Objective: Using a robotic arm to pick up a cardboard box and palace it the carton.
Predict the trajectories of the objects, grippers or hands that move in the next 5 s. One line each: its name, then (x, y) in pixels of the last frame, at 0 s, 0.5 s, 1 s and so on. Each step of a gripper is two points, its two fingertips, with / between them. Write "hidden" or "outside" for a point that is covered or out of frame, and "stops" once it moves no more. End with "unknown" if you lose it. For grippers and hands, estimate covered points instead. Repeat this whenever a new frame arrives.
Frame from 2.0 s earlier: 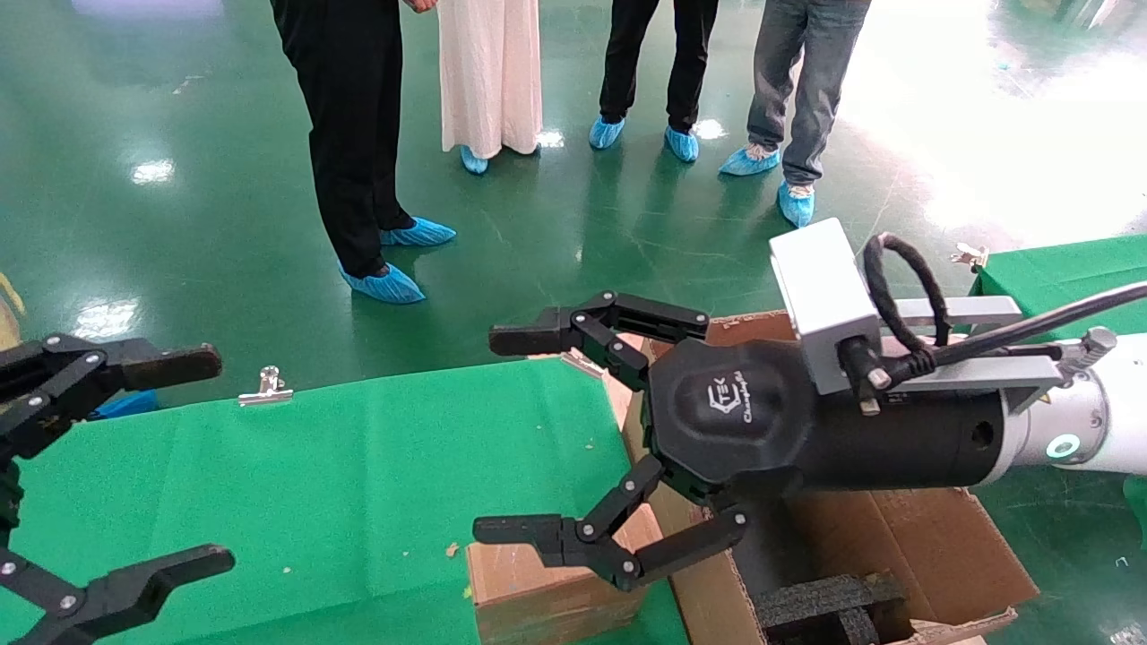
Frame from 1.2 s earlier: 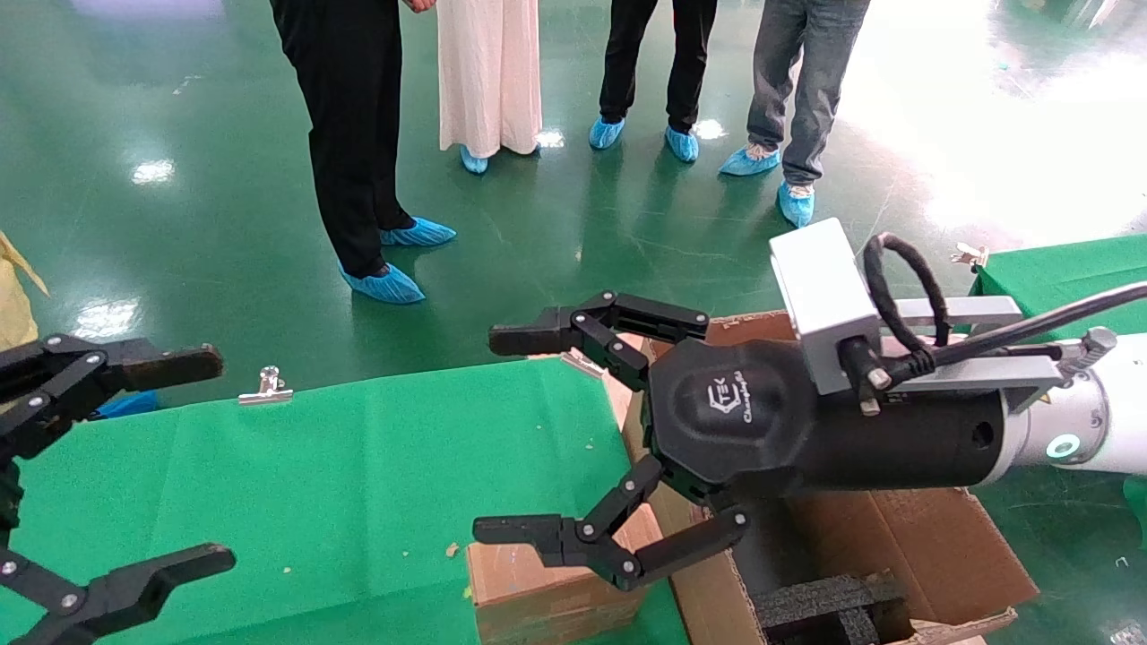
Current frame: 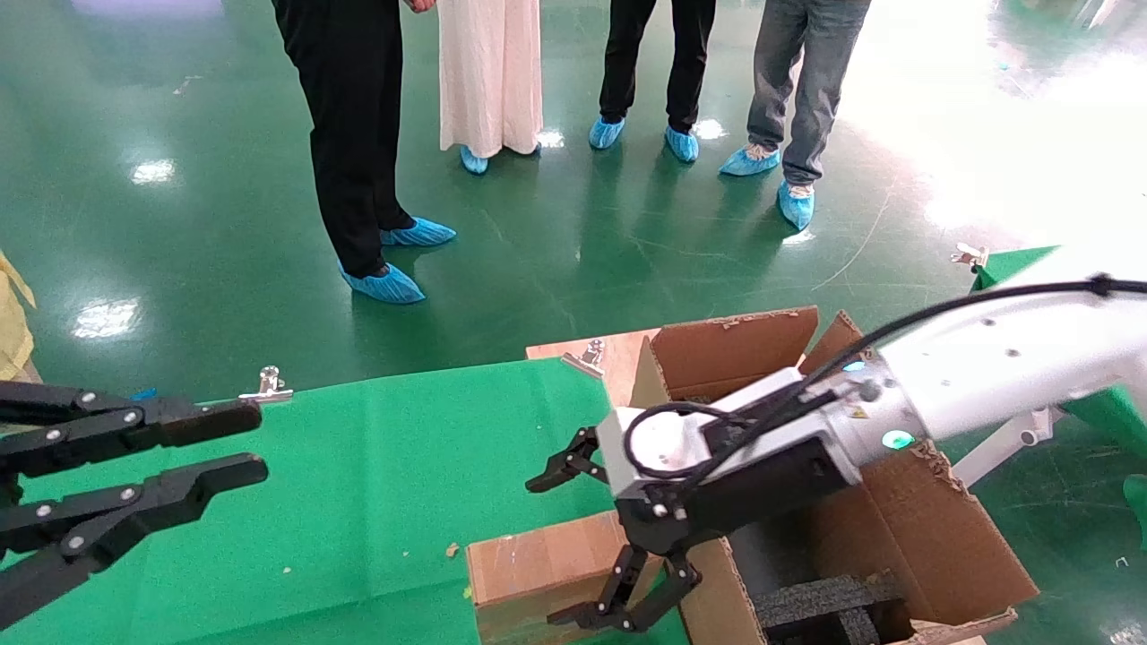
small brown cardboard box: (563, 580) (563, 580) (563, 580) (563, 580) (563, 580) (564, 580) (563, 548) (555, 448) (565, 356) (609, 322) (707, 357)
robot's left gripper: (169, 483)/(163, 426) (172, 459)/(170, 447) (171, 457)/(171, 448) (171, 462)/(170, 444) (167, 491)/(160, 419) (147, 536)/(135, 391) (133, 555)/(120, 381) stops
robot's right gripper: (553, 596)/(534, 494) (569, 584)/(540, 499) (589, 584)/(551, 507) (598, 589)/(556, 515) (592, 587)/(555, 517) (582, 579)/(556, 531) (571, 553)/(559, 530) (571, 435)/(561, 414) (567, 328)/(558, 306) (639, 297)/(630, 274) (824, 322)/(818, 300)

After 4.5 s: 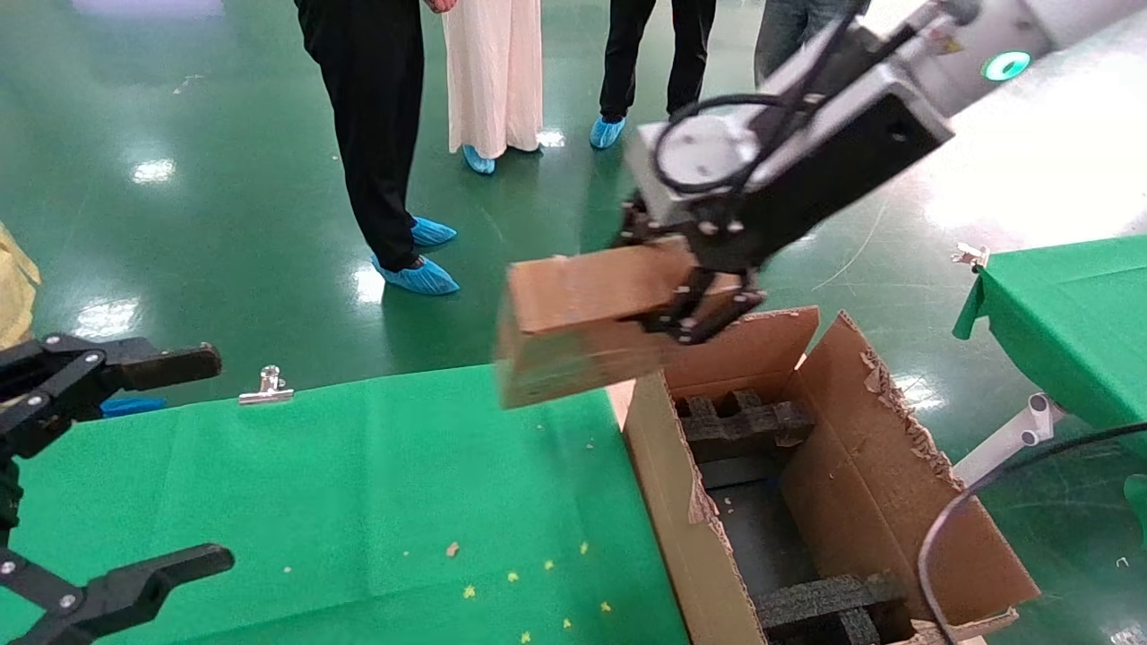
small brown cardboard box: (609, 322) (707, 357) (805, 392) (903, 426) (910, 448) (894, 440) (888, 437) (894, 433) (886, 448) (878, 464) (870, 472)
robot's right gripper: (639, 297)/(630, 274) (824, 322)/(818, 300) (916, 404)/(910, 383) (917, 411)/(912, 391) (903, 408)/(906, 393) (886, 397)/(897, 390) (887, 394)/(899, 389) (892, 382)/(906, 379) (872, 390)/(885, 387) (870, 422)/(883, 418) (862, 443)/(874, 439)

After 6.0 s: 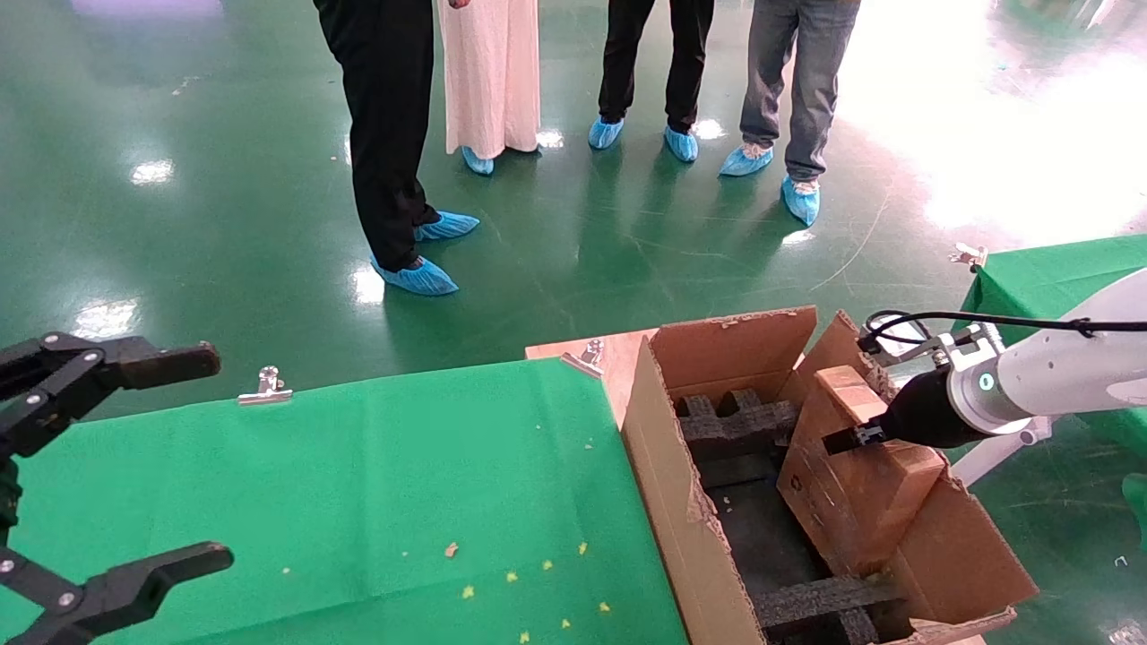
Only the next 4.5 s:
small brown cardboard box: (858, 469) (858, 460) (856, 479) (853, 493) (852, 505) (851, 507) (847, 504) (834, 510) (818, 518) (812, 521)
robot's right gripper: (846, 439)/(855, 437) (848, 432)/(857, 429) (844, 459)/(853, 456) (839, 483)/(847, 480) (844, 496)/(853, 492) (843, 496)/(852, 493) (838, 489)/(856, 483) (823, 452)/(863, 438) (765, 320)/(817, 301) (716, 265)/(770, 246)

